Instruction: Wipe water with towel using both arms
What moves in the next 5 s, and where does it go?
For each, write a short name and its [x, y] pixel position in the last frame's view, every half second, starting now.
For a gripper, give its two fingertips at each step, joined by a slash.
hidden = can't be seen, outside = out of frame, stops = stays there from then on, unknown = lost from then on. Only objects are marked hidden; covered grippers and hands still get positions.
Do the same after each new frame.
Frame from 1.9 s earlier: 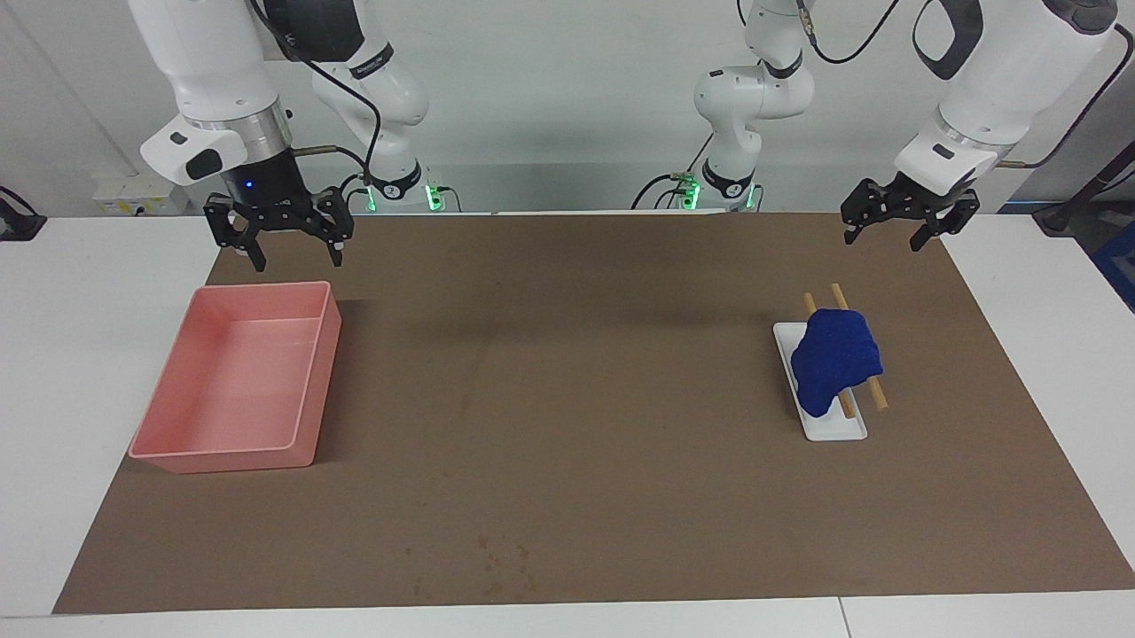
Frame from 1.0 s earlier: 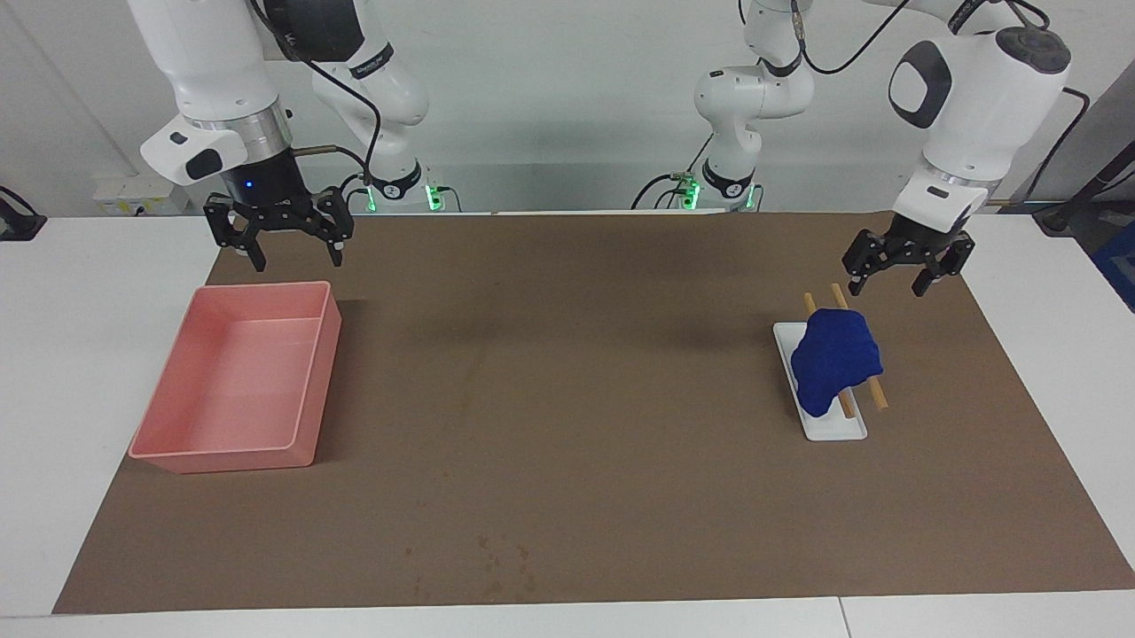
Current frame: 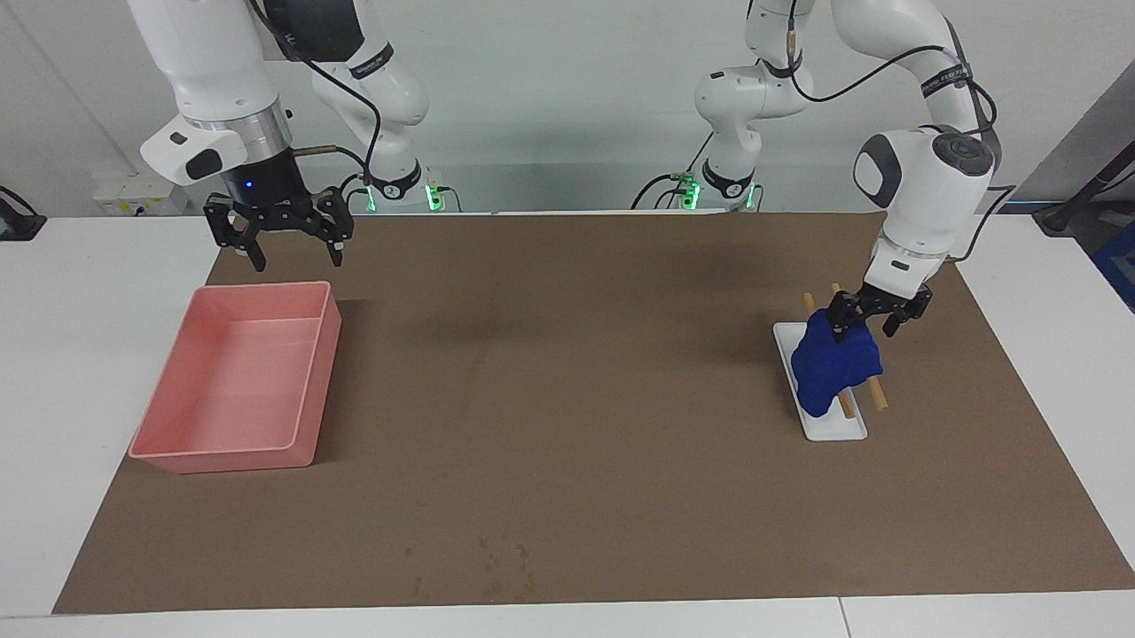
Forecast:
blue towel: [835, 358] [834, 357] [834, 356] [838, 350] [737, 331] [663, 309] [619, 292] [595, 283] [584, 276] stops
robot's left gripper: [841, 339]/[888, 333] [853, 340]/[868, 338] [861, 338]/[867, 337] [866, 323]/[871, 321] [764, 312]/[766, 309] [680, 288]/[679, 283] [638, 268]/[637, 263] [611, 255]/[611, 250] [604, 253]/[604, 247] [588, 247]/[588, 242] [586, 244]/[587, 240]
robot's right gripper: [269, 266]/[340, 262] [274, 265]/[345, 259] [304, 257]/[370, 242] [331, 256]/[394, 235] [400, 252]/[459, 225] [480, 257]/[529, 228] [542, 252]/[585, 222] [540, 263]/[580, 234] [543, 288]/[580, 258] [539, 298]/[576, 267] [538, 298]/[574, 268]

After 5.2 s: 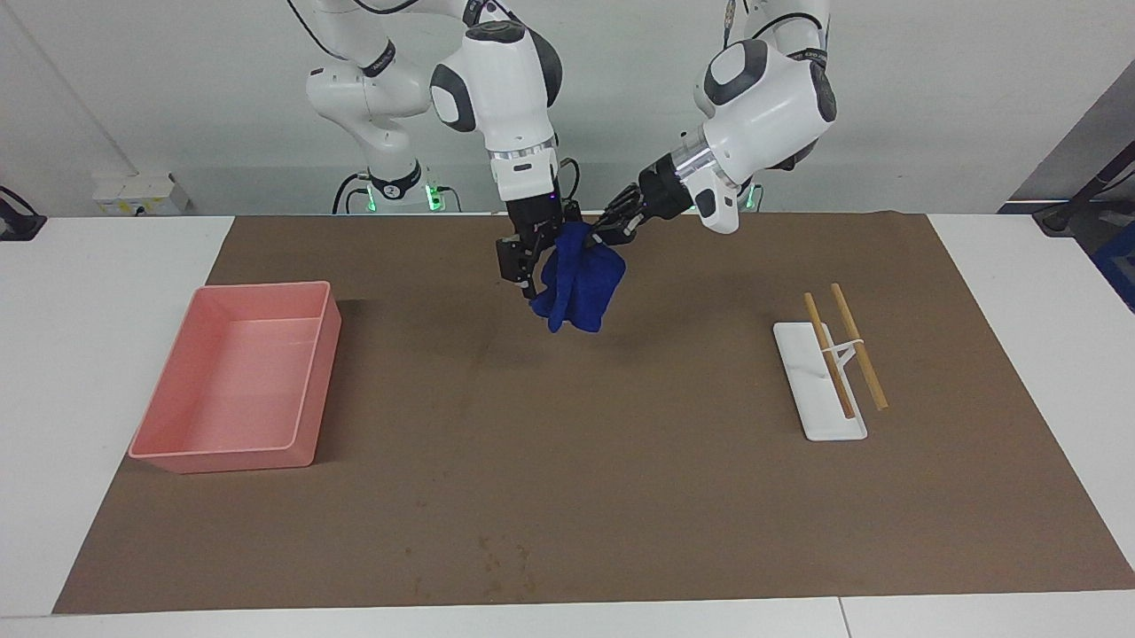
blue towel: [578, 280] [571, 275] [562, 271] [563, 271] [564, 277] [557, 282] [511, 296] [472, 311] [487, 347] [484, 374] [457, 398]
robot's left gripper: [585, 244]/[586, 241] [573, 241]/[575, 237] [570, 240]/[572, 236] [571, 239]/[573, 235] [572, 243]/[576, 235] [569, 245]/[576, 231] [609, 261]/[625, 237] [700, 281]/[711, 256] [813, 278]/[834, 256] [841, 263]/[880, 244] [901, 211]/[956, 203]
robot's right gripper: [535, 297]/[573, 269] [531, 296]/[560, 265] [540, 292]/[559, 261] [541, 290]/[561, 261] [550, 285]/[559, 275] [544, 285]/[549, 280] [499, 295]/[504, 289] [452, 312]/[458, 306] [470, 345]/[475, 339] [467, 386]/[472, 380] [427, 421]/[431, 415]

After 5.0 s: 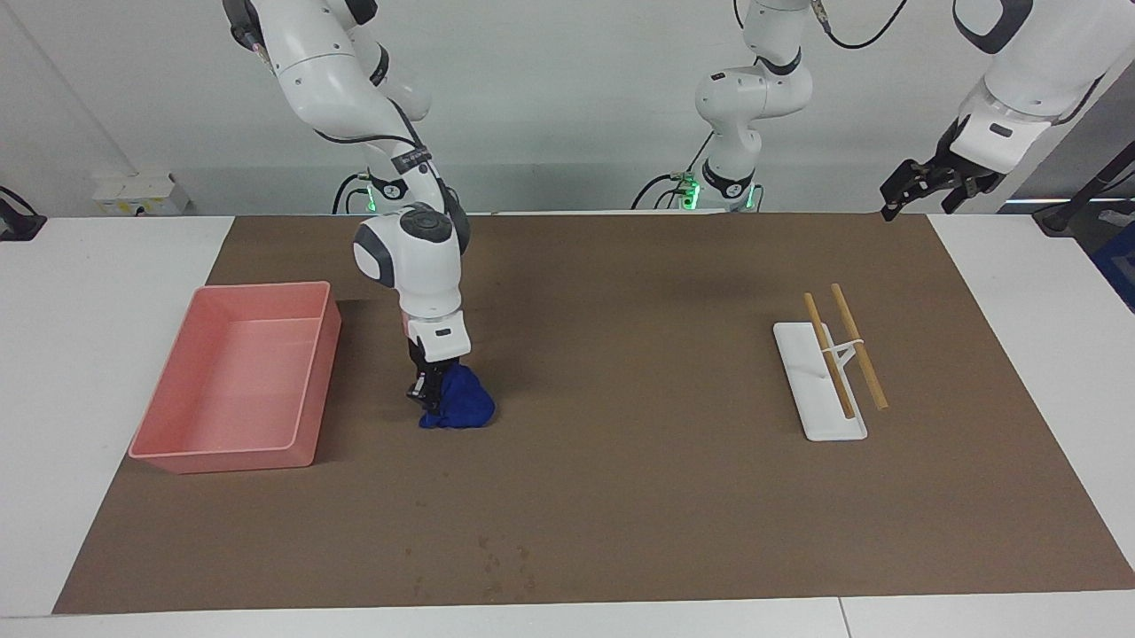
blue towel: [456, 399] [445, 413] [473, 393] [509, 362] [510, 360] [510, 359] [511, 358] [513, 355] [514, 353] [514, 353] [515, 342]
robot's left gripper: [902, 210]/[957, 202] [900, 207]/[955, 199] [892, 205]/[947, 199] [899, 196]/[953, 192] [905, 192]/[960, 192] [901, 194]/[957, 195] [908, 201]/[964, 200] [911, 225]/[967, 223] stops
robot's right gripper: [426, 422]/[430, 416] [433, 418]/[439, 413] [465, 391]/[472, 387] [503, 357]/[511, 355] [506, 352]/[514, 351] [506, 352]/[514, 351] [505, 353]/[513, 351] [510, 346]/[518, 345] stops

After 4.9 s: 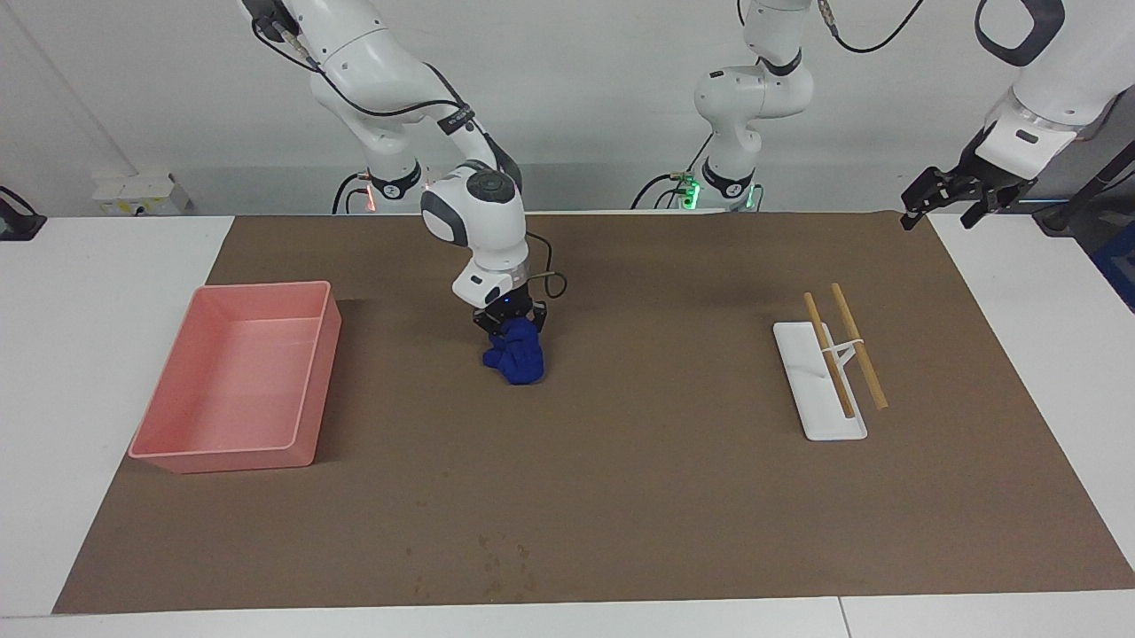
blue towel: [514, 353] [518, 312] [518, 312] [518, 312] [518, 312] [516, 312] [516, 312] [516, 312] [512, 311] [502, 315] [483, 332]
robot's right gripper: [513, 344]/[521, 343] [515, 298]/[523, 298] [515, 298]/[523, 298] [515, 298]/[523, 298] [514, 298]/[522, 298] [513, 297]/[521, 297] [513, 297]/[521, 297] [513, 297]/[521, 297] [507, 294]/[514, 294] [498, 292]/[506, 292] [453, 337]/[461, 334]

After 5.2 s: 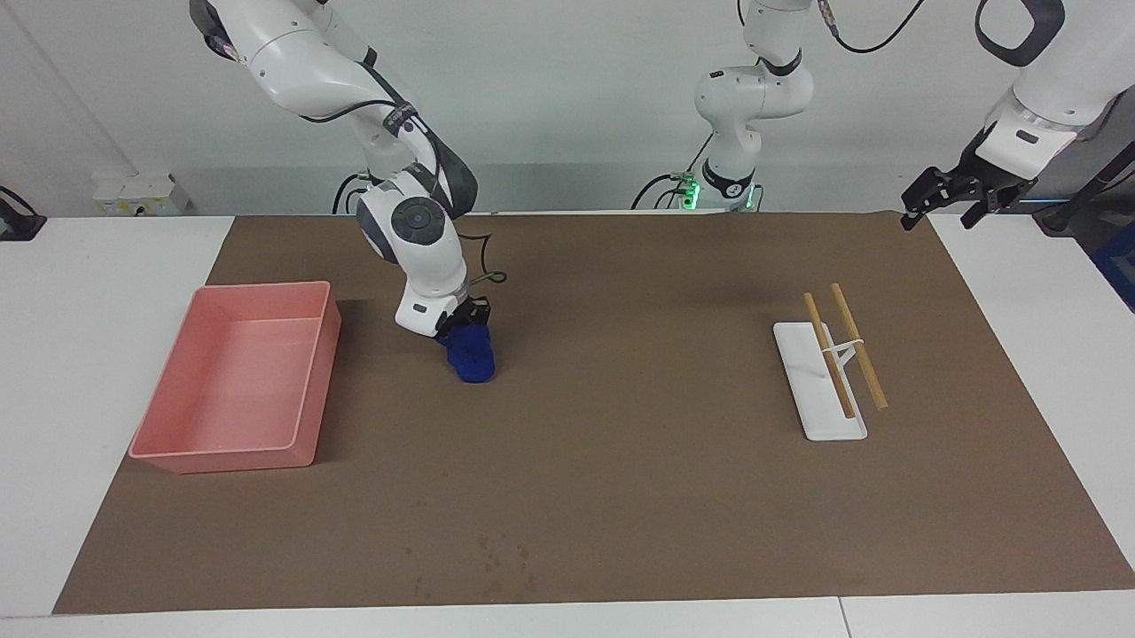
blue towel: [468, 351] [478, 351] [517, 335] [535, 324] [459, 344] [342, 357] [255, 346] [245, 356] [258, 381] [263, 392] [263, 393]
robot's right gripper: [460, 339]/[468, 336] [480, 336]/[488, 335] [520, 321]/[528, 321] [546, 302]/[553, 303] [454, 328]/[463, 327] [321, 342]/[331, 338] [226, 334]/[236, 328] [230, 356]/[240, 351] [235, 371]/[254, 360] [213, 377]/[265, 346] [281, 318]/[344, 295]

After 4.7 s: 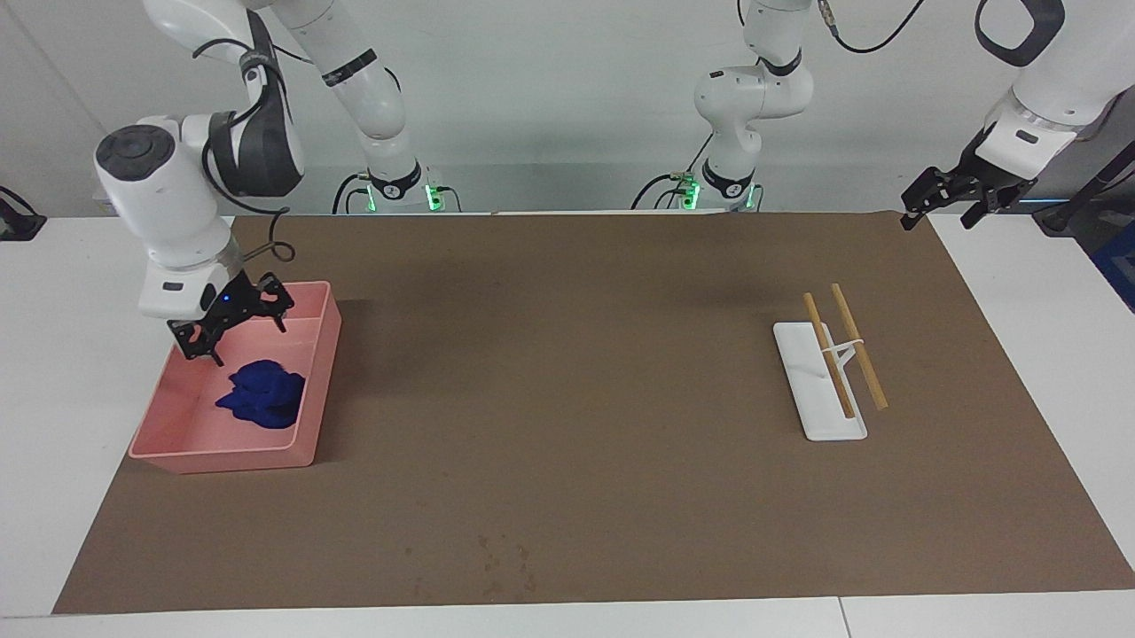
robot's right gripper: [229, 358]/[286, 328] [300, 303]/[363, 283] [348, 281]/[409, 259] [350, 271]/[414, 253] [332, 274]/[396, 258] [332, 274]/[396, 257] [329, 274]/[393, 258] [323, 273]/[388, 257] [277, 272]/[345, 259] [277, 261]/[346, 246] [273, 271]/[342, 256]

